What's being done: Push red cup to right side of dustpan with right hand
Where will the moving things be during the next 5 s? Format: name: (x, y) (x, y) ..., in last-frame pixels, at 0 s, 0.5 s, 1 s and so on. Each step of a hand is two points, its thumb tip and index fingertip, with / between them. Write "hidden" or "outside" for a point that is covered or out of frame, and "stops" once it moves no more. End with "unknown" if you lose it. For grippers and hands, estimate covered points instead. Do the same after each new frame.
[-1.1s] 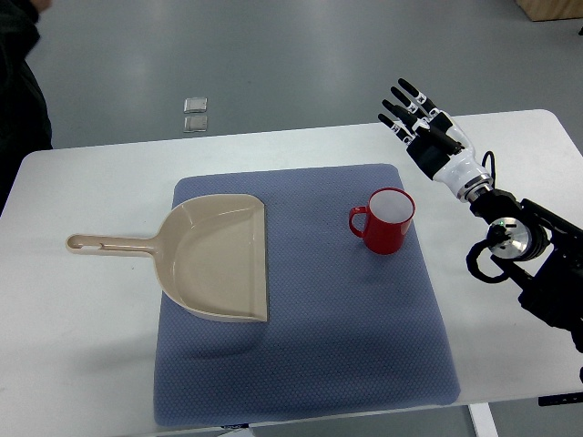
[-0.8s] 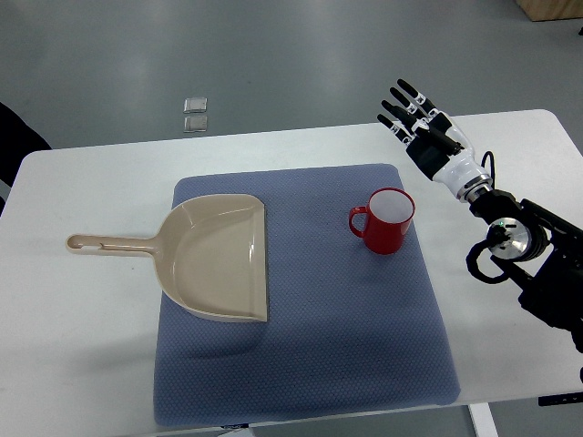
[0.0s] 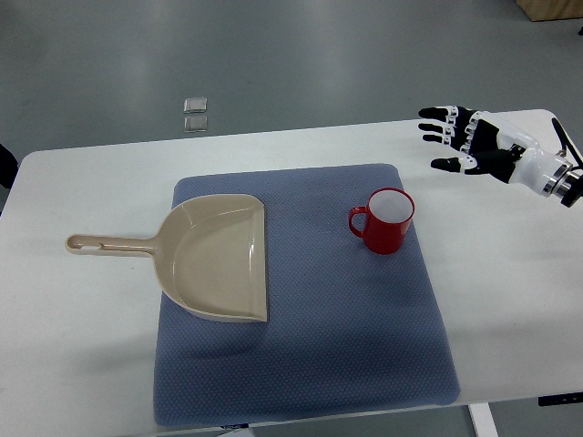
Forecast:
red cup: (386, 220) (386, 220) (386, 220) (386, 220) (385, 221) (378, 225) (364, 230) (340, 237) (311, 248) (296, 251) (291, 255)
right robot hand: (433, 164)/(420, 113) (425, 218)/(407, 165) (413, 231)/(397, 179) (401, 229)/(390, 180) (388, 235)/(378, 186) (371, 241)/(362, 191) (352, 243)/(344, 193) (327, 251)/(319, 200) (295, 260)/(288, 209) (280, 263)/(273, 210) (275, 264)/(268, 210)

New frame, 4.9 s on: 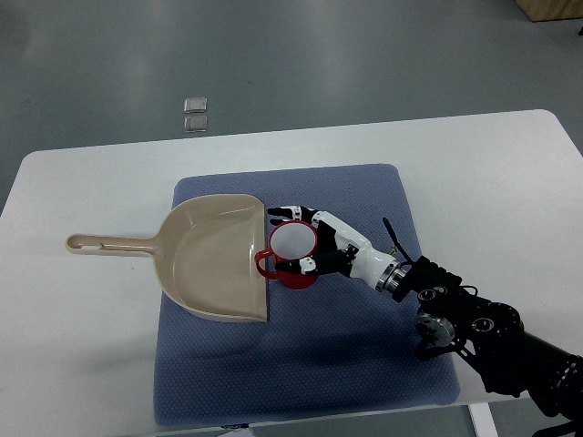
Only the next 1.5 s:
right robot hand: (276, 266)/(269, 211) (272, 258)/(265, 203) (279, 220)/(273, 167) (383, 95)/(398, 75)

